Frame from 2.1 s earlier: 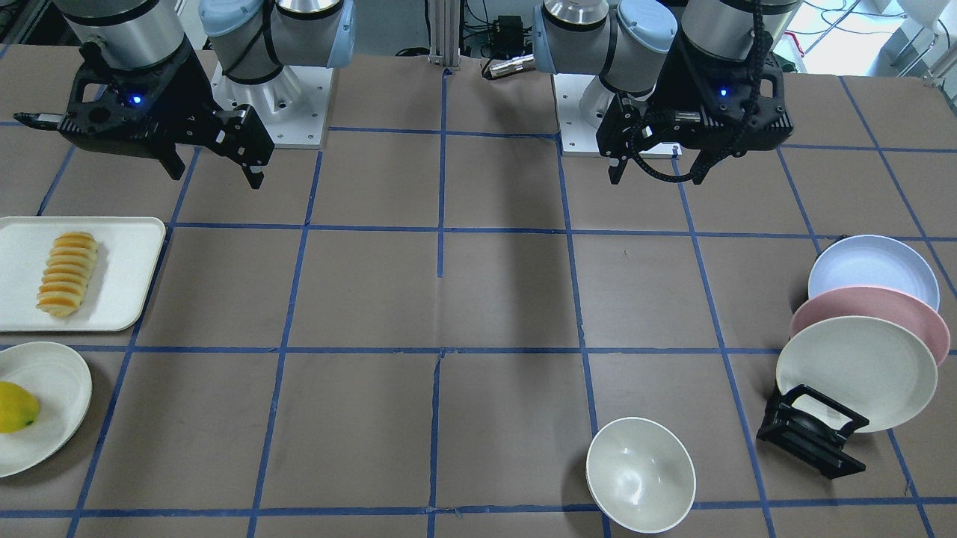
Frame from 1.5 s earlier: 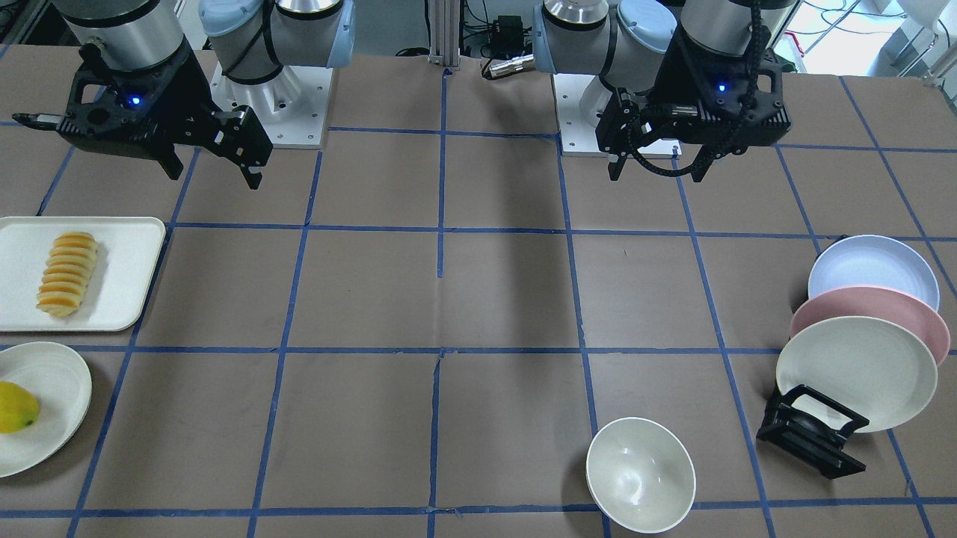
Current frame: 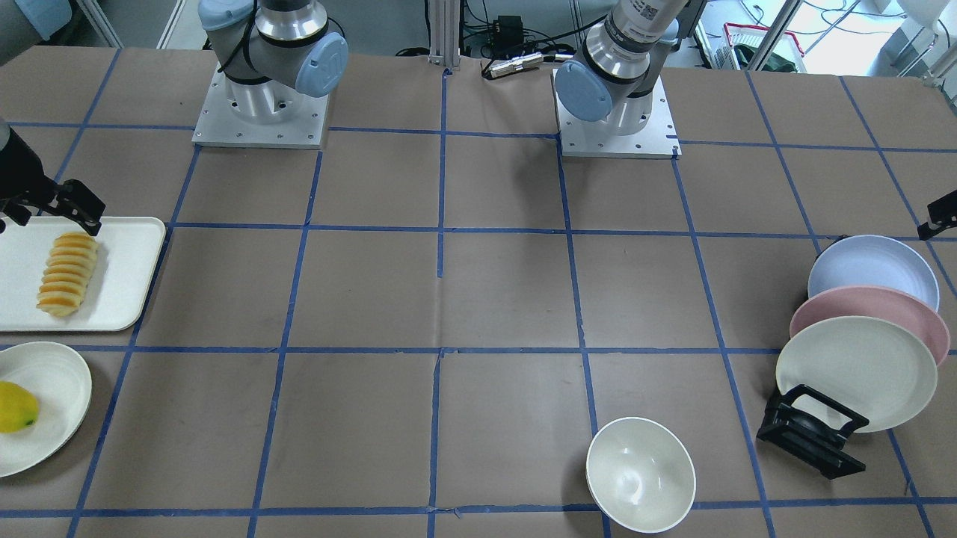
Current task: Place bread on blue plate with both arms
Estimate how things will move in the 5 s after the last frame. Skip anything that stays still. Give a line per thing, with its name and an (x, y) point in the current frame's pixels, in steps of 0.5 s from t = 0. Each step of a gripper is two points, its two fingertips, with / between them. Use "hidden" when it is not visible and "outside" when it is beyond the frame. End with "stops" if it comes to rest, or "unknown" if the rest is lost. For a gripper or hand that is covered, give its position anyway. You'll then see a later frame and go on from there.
ridged yellow bread loaf: (67, 273) (67, 273) (67, 274) (66, 274) (64, 275) (62, 275) (50, 275) (45, 271) (88, 265) (118, 261) (144, 259)
light blue plate: (873, 279) (873, 279) (873, 279) (872, 278) (870, 276) (868, 275) (864, 274) (862, 271) (854, 250) (785, 234) (697, 219)
robot's left gripper: outside/(922, 239) outside/(919, 272) outside/(914, 297) (938, 311)/(898, 303) (914, 308)/(901, 305) (917, 304)/(913, 303) (920, 299)/(920, 299) (924, 294)/(924, 294) (904, 259)/(904, 259) (829, 235)/(829, 235) (722, 249)/(722, 249)
robot's right gripper: (95, 231)/(29, 221) (68, 246)/(6, 248) (65, 265)/(6, 269) (82, 270)/(27, 274) (89, 269)/(38, 274) (75, 273)/(54, 275) (54, 274)/(42, 276) (62, 270)/(54, 271) (110, 261)/(103, 261) (129, 260)/(121, 260) (158, 257)/(151, 257)

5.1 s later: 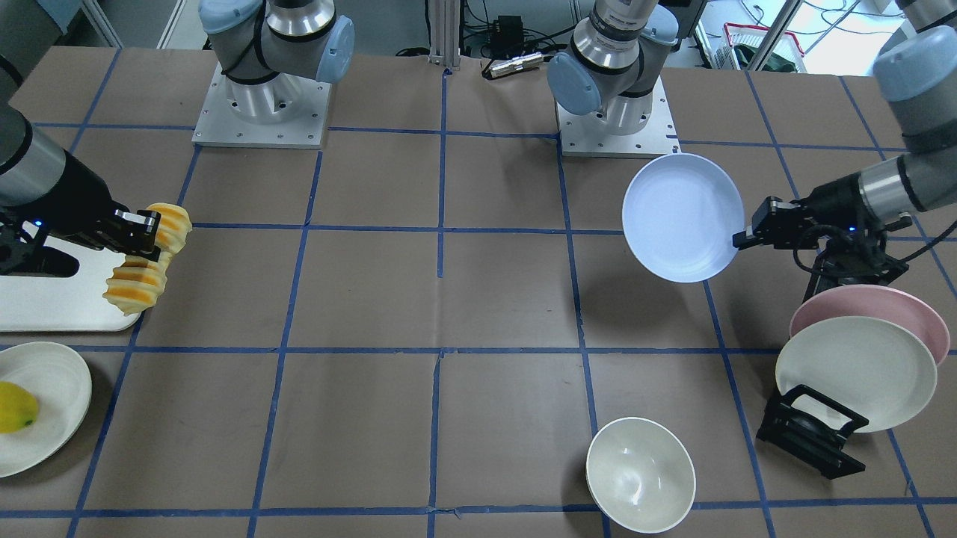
ridged yellow bread loaf: (148, 259) (158, 259) (165, 260) (172, 259) (188, 257) (262, 278) (345, 303) (427, 327) (438, 336) (436, 341) (428, 341)
light blue plate: (683, 217) (555, 290) (467, 340) (453, 343) (445, 342) stops
robot's left gripper: (707, 254)/(707, 254) (602, 314)/(602, 314) (524, 349)/(524, 349) (509, 347)/(509, 347) (523, 343)/(498, 341) (608, 306)/(556, 301) (662, 237)/(593, 232) (682, 180)/(608, 177) stops
robot's right gripper: (161, 257)/(154, 257) (168, 257)/(161, 257) (174, 258)/(167, 258) (178, 257)/(171, 257) (199, 255)/(192, 255) (280, 253)/(272, 253) (382, 291)/(375, 292) (439, 313)/(432, 314) (449, 332)/(443, 333) (455, 332)/(434, 333) (466, 331)/(420, 332)

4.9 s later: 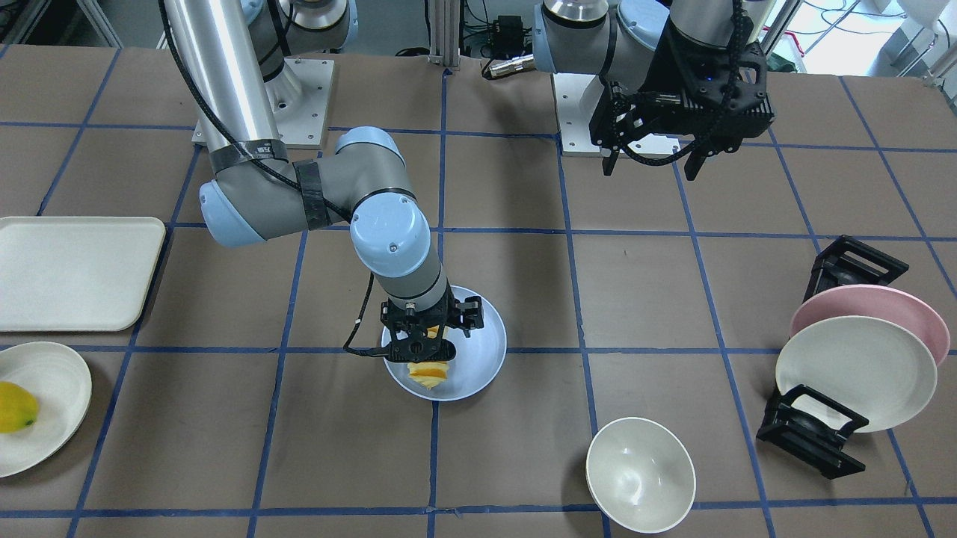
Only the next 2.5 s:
robot's left gripper: (687, 178)/(612, 173) (688, 182)/(613, 177) (701, 187)/(625, 179) (702, 194)/(627, 186) stops
robot's right gripper: (465, 330)/(420, 332) (453, 332)/(396, 333) (379, 298)/(315, 299) (295, 231)/(223, 228) (218, 205)/(142, 192) (248, 191)/(173, 183)

